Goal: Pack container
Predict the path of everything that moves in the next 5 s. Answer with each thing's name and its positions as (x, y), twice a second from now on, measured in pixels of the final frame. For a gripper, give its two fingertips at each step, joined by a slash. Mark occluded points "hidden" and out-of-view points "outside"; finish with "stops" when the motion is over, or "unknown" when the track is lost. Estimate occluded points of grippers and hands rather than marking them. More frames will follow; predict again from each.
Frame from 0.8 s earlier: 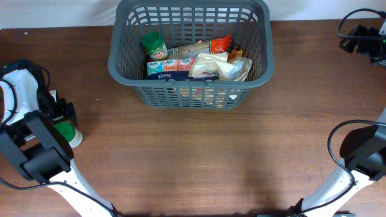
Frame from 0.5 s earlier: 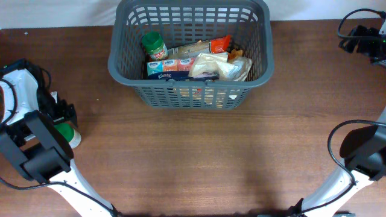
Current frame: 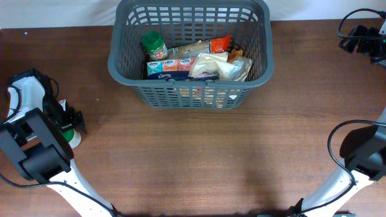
white jar with green lid: (68, 135) (68, 136) (60, 97) (66, 63) (127, 51) (175, 42) (172, 48) stops
robot's left gripper: (62, 144)/(85, 134) (63, 146)/(80, 139) (68, 139)/(82, 131) (48, 30)/(63, 27) outside/(176, 5) (163, 38)/(174, 49) outside/(157, 12) (9, 27)/(46, 17) stops
robot's right gripper: (342, 44)/(369, 56) (342, 44)/(369, 57) (342, 44)/(369, 56) (342, 44)/(369, 56) (342, 44)/(369, 56) (342, 44)/(369, 56) (342, 44)/(369, 56) (342, 44)/(369, 56) (252, 38)/(286, 27) (309, 84)/(357, 75) (277, 140)/(310, 133)

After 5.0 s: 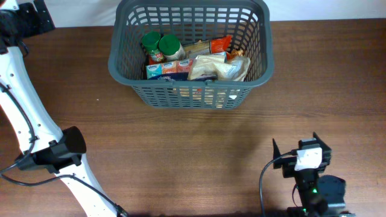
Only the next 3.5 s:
robot's left gripper: (11, 28)/(48, 17) (11, 28)/(48, 17) (27, 39)/(63, 29) (64, 106)/(109, 105) (88, 138)/(123, 134) (89, 141)/(123, 137) stops

